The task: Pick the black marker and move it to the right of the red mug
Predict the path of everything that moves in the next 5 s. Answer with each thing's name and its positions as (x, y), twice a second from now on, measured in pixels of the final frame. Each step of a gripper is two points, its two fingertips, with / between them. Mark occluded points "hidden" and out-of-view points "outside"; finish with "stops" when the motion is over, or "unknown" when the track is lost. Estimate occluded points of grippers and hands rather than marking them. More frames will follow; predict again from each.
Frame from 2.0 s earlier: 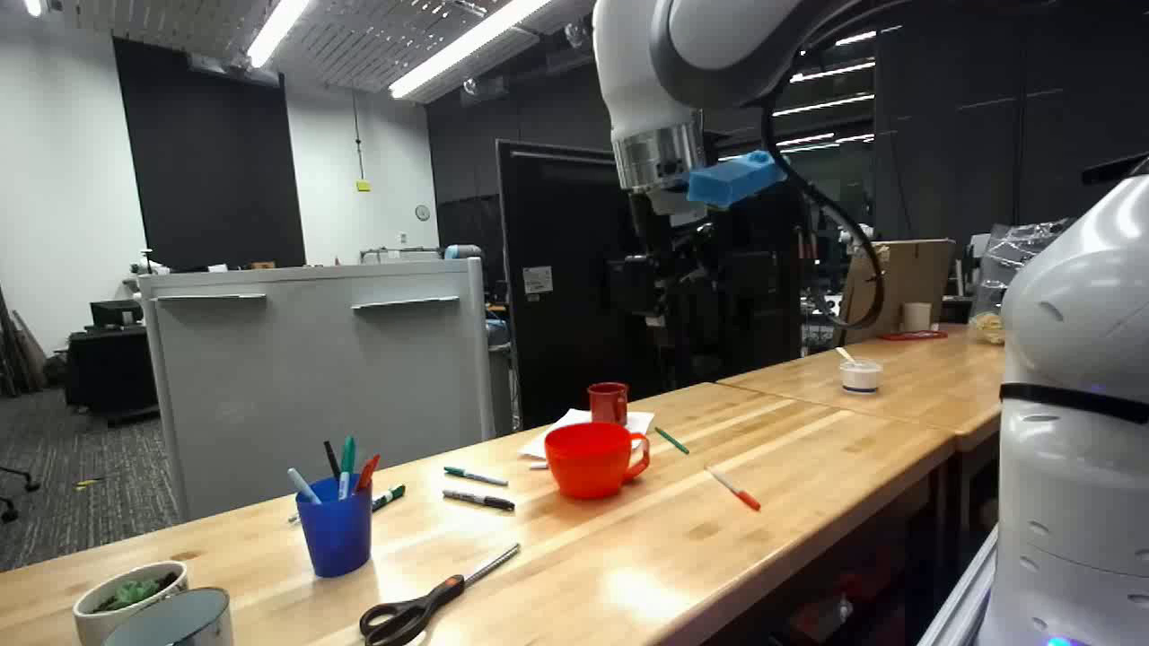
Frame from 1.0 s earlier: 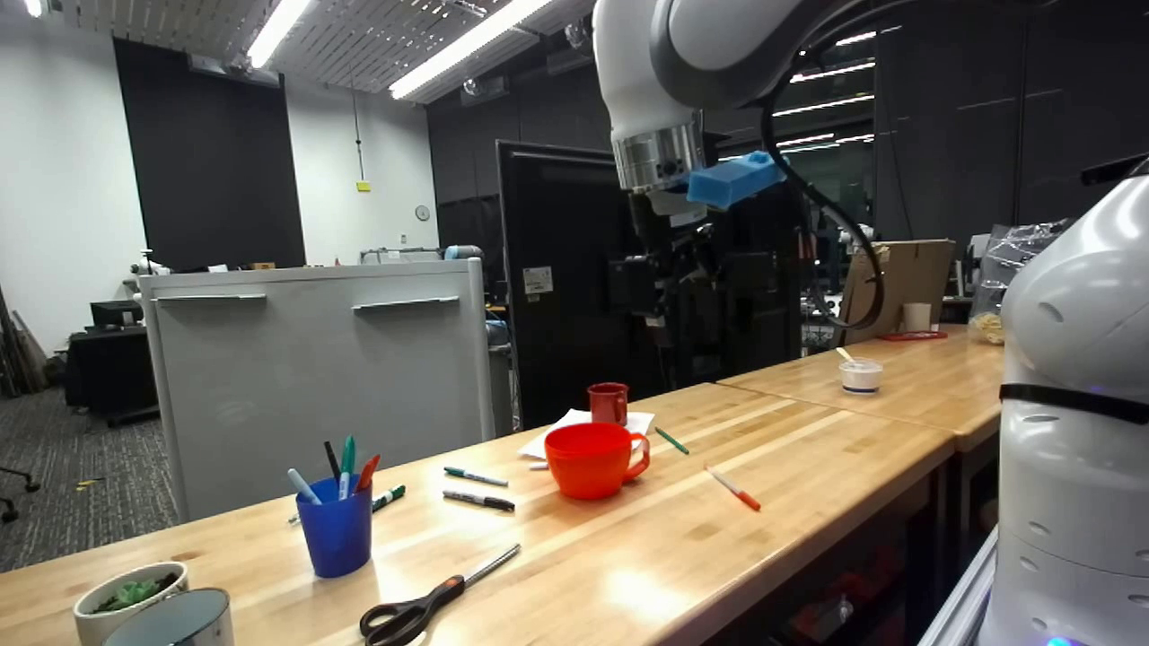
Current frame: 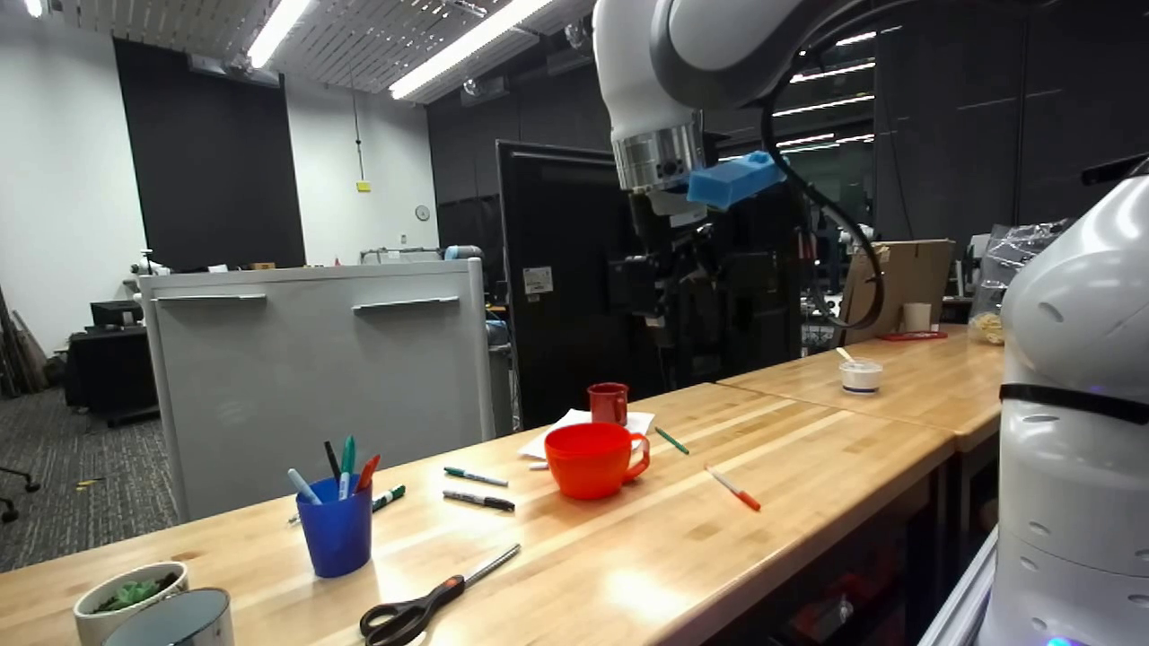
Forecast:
gripper: (703, 319)/(665, 348) (703, 319)/(665, 348) (703, 319)/(665, 348) (703, 319)/(665, 348) (703, 319)/(665, 348) (703, 319)/(665, 348) (696, 323)/(658, 352) (629, 368)/(599, 393) (552, 389)/(530, 413) (497, 414)/(476, 433) (483, 431)/(464, 448)

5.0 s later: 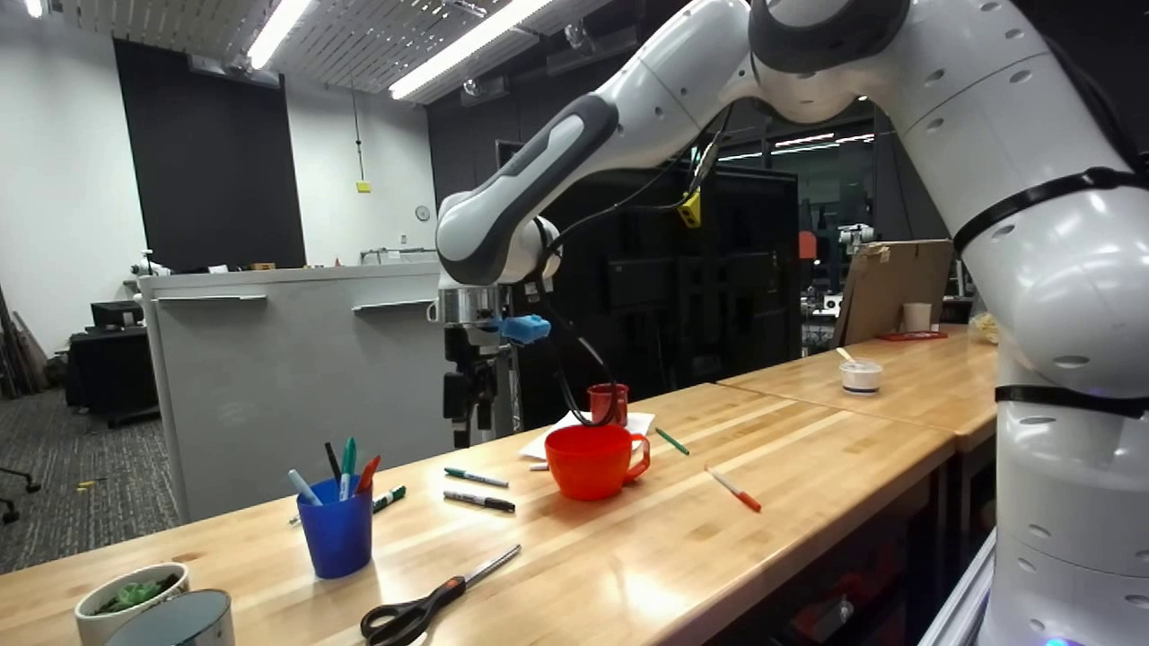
large red mug: (594, 459) (594, 459) (596, 459) (604, 457) (612, 456) stops
gripper: (483, 431)/(464, 448) (490, 450)/(470, 468) (494, 463)/(474, 482) (497, 472)/(478, 491) (500, 481)/(480, 501) (502, 486)/(483, 506) (502, 486)/(483, 506) (502, 487)/(483, 506) (503, 483)/(483, 504) (495, 457)/(474, 480) (468, 434)/(447, 458)

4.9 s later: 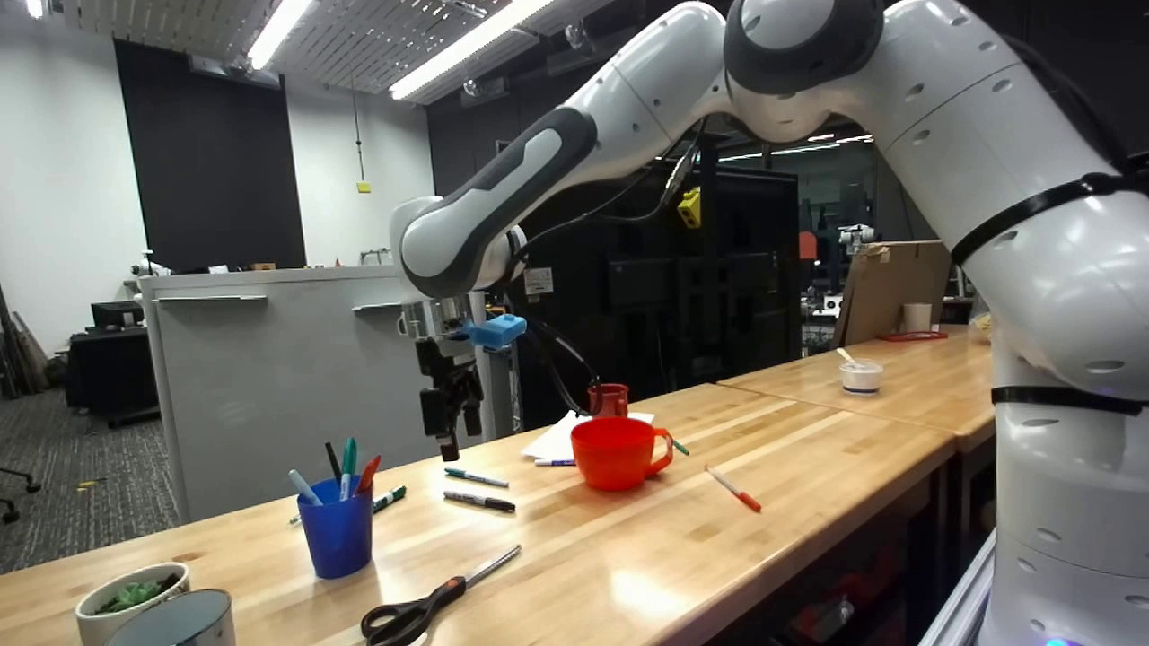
black marker: (479, 501) (479, 501) (479, 501) (479, 501) (479, 501) (479, 501) (479, 501) (479, 501) (479, 501) (486, 489) (498, 469)
large red mug: (618, 454) (623, 453) (631, 452) (647, 451) (663, 450) (679, 449) (691, 449) stops
blue marker: (573, 463) (577, 463) (583, 463) (591, 463) (598, 463) stops
gripper: (474, 437)/(454, 461) (454, 444)/(432, 465) (449, 460)/(427, 479) (453, 469)/(431, 487) (470, 476)/(447, 495) (486, 480)/(460, 502) (487, 492)/(461, 516) (486, 497)/(465, 516) (478, 501)/(473, 506) (477, 501)/(473, 504) (512, 448)/(508, 451)

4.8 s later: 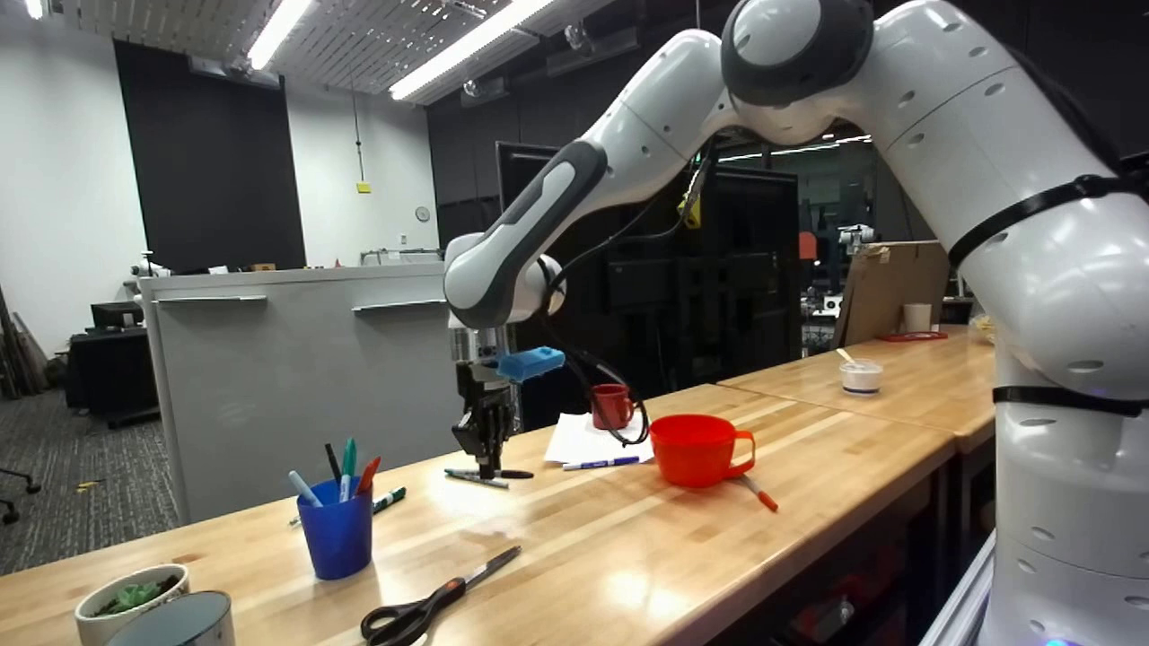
black marker: (494, 474) (504, 461) (513, 448) (522, 436) (522, 436) (523, 432) (529, 408) (566, 349) (614, 312) (666, 312) (700, 331)
gripper: (492, 476)/(487, 479) (523, 431)/(518, 434) (523, 440)/(517, 443) (522, 440)/(517, 443) (522, 440)/(517, 443) (522, 440)/(517, 443) (524, 412)/(519, 415) (564, 349)/(559, 351) (615, 313)/(609, 314) (667, 315)/(661, 315) (700, 334)/(694, 334)

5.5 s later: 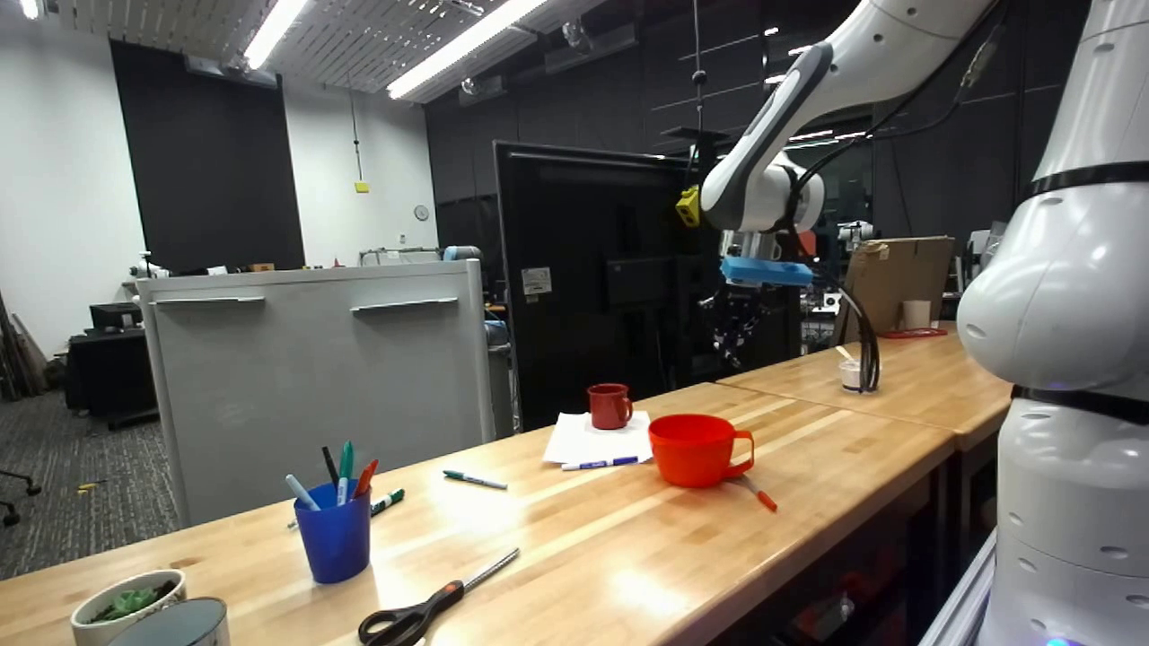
black marker: (727, 352) (734, 359) (741, 367) (745, 380) (746, 406) (747, 431) (748, 441) stops
gripper: (728, 357)/(721, 357) (745, 373)/(738, 373) (745, 373)/(738, 373) (747, 382)/(740, 381) (748, 405)/(741, 405) (750, 431)/(743, 431) (752, 437)/(738, 438) (754, 424)/(718, 427) (749, 397)/(708, 403) (728, 365)/(688, 372) (701, 333)/(661, 341)

